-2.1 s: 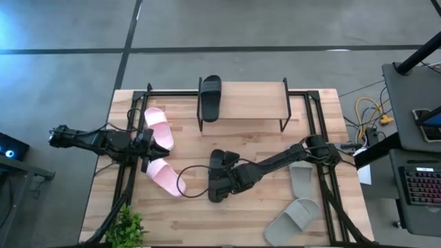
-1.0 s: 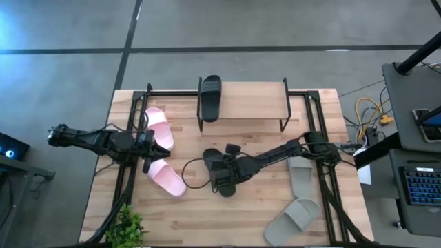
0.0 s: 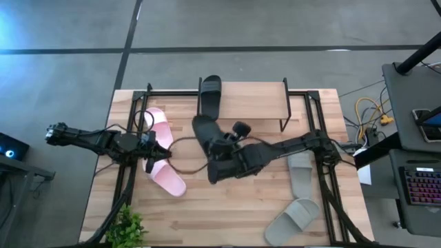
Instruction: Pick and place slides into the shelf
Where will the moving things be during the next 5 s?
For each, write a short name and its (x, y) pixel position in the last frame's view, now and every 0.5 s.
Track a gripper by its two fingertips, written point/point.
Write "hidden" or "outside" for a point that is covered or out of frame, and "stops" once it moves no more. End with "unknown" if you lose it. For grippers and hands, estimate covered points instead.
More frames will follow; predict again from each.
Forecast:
black slide sandal: (212, 140) (222, 118) (232, 97) (233, 96) (230, 99) stops
robot's left gripper: (172, 154)/(172, 156) (175, 148)/(175, 150) (173, 134)/(174, 135) stops
robot's right gripper: (219, 129)/(219, 129) (240, 94)/(241, 94) (241, 79)/(242, 79) (239, 87)/(239, 87) (235, 91)/(235, 91) (232, 97)/(235, 92) (234, 99)/(238, 93) (234, 100)/(238, 94) (250, 98)/(251, 97) (248, 94)/(248, 94) (241, 95)/(241, 95)

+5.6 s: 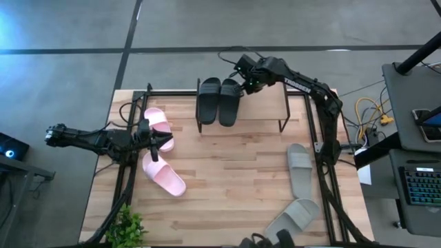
pink slide sandal: (164, 174) (164, 174) (164, 174) (164, 174) (164, 174) (165, 173) (165, 172) (175, 172) (186, 171) (211, 165) (228, 165)
robot's left gripper: (173, 135)/(174, 137) (172, 135)/(173, 137) (163, 146)/(164, 148) (156, 165)/(158, 169) (151, 172)/(156, 178) (152, 170)/(158, 176) (155, 166)/(158, 171) (159, 166)/(159, 166) (182, 161)/(182, 161) (209, 152)/(209, 152) (230, 153)/(230, 153)
robot's right gripper: (248, 91)/(248, 91) (249, 89)/(249, 88) (251, 107)/(251, 106) (252, 133)/(258, 129) (255, 135)/(262, 128) (259, 134)/(266, 128) (259, 135)/(266, 128) (260, 134)/(266, 128) (264, 134)/(270, 130) (277, 128)/(281, 125) (287, 123)/(290, 122)

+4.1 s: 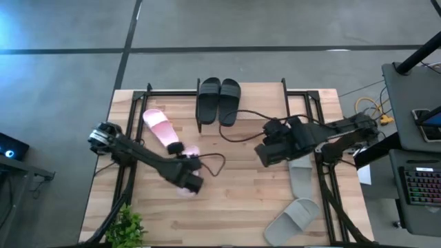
pink slide sandal: (189, 171) (216, 164) (229, 165) (231, 167) (232, 168) (232, 168) (232, 168) (232, 168) (231, 168) stops
robot's left gripper: (187, 159)/(187, 159) (214, 152)/(214, 152) (231, 153)/(231, 153) (232, 158)/(233, 165) (219, 156)/(221, 168) (182, 164)/(187, 174) (171, 161)/(174, 171) (169, 155)/(172, 165) stops
robot's right gripper: (266, 136)/(271, 132) (281, 124)/(285, 122) (286, 125)/(289, 123) (283, 128)/(287, 126) (281, 138)/(284, 136) (259, 164)/(262, 160) (242, 171)/(247, 161) (233, 170)/(238, 161) (233, 163)/(237, 155) (232, 159)/(234, 154) (233, 158)/(233, 158)

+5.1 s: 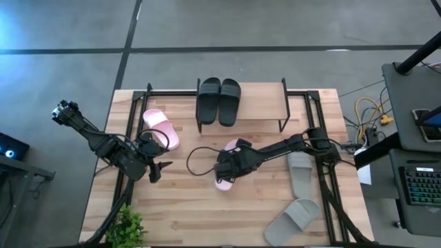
pink slide sandal: (230, 165) (239, 135) (247, 105) (252, 92) (253, 99) stops
robot's left gripper: (169, 151)/(172, 162) (169, 150)/(172, 160) (169, 149)/(173, 159) (168, 145)/(172, 156) (167, 140)/(172, 150) (167, 137)/(172, 147) (167, 136)/(172, 145) (167, 135)/(173, 144) (167, 135)/(173, 144) (168, 136)/(174, 145) (161, 131)/(167, 139)
robot's right gripper: (232, 158)/(232, 158) (230, 145)/(230, 145) (236, 108)/(236, 108) (257, 80)/(257, 80) (257, 85)/(257, 84) (254, 89)/(254, 88) (252, 88)/(252, 87) (253, 91)/(253, 88) (250, 93)/(250, 87) (246, 124)/(248, 118) (242, 147)/(247, 142)

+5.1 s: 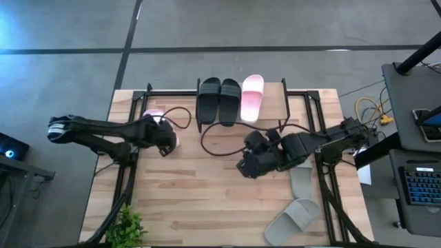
pink slide sandal: (161, 129) (161, 129) (161, 129) (161, 129) (162, 128) (163, 129) (173, 138) (182, 164) (206, 165) (229, 166) (245, 166)
robot's left gripper: (160, 128)/(166, 137) (156, 124)/(160, 132) (156, 120)/(159, 129) (157, 116)/(160, 124) (155, 113)/(158, 121) (160, 120)/(160, 120) (171, 137)/(171, 137) (183, 149)/(183, 149) (218, 160)/(218, 160) (247, 157)/(247, 157) (253, 153)/(251, 158)
robot's right gripper: (243, 151)/(247, 147) (244, 166)/(250, 162) (244, 168)/(248, 164) (243, 167)/(248, 163) (244, 167)/(249, 162) (245, 166)/(249, 161) (244, 157)/(248, 154) (240, 155)/(243, 153) (255, 145)/(258, 143) (257, 140)/(260, 139) (257, 140)/(260, 139)

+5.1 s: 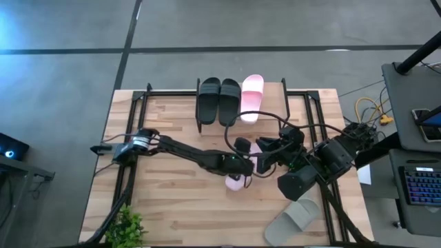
pink slide sandal: (245, 166) (247, 166) (247, 166) (247, 166) (247, 166) (247, 166) (247, 166) (247, 167) (247, 166) (247, 165) (236, 168)
robot's left gripper: (250, 150)/(249, 157) (233, 149)/(231, 158) (198, 152)/(199, 163) (184, 149)/(185, 161) (178, 147)/(178, 159) (179, 143)/(181, 154) (183, 145)/(185, 157) stops
robot's right gripper: (257, 140)/(260, 139) (257, 149)/(259, 148) (260, 175)/(262, 174) (262, 180)/(265, 178) (255, 179)/(257, 176) (253, 172)/(256, 168) (252, 173)/(257, 165) (246, 168)/(251, 160) (251, 163)/(254, 156) (253, 156)/(253, 155) (236, 153)/(236, 153)

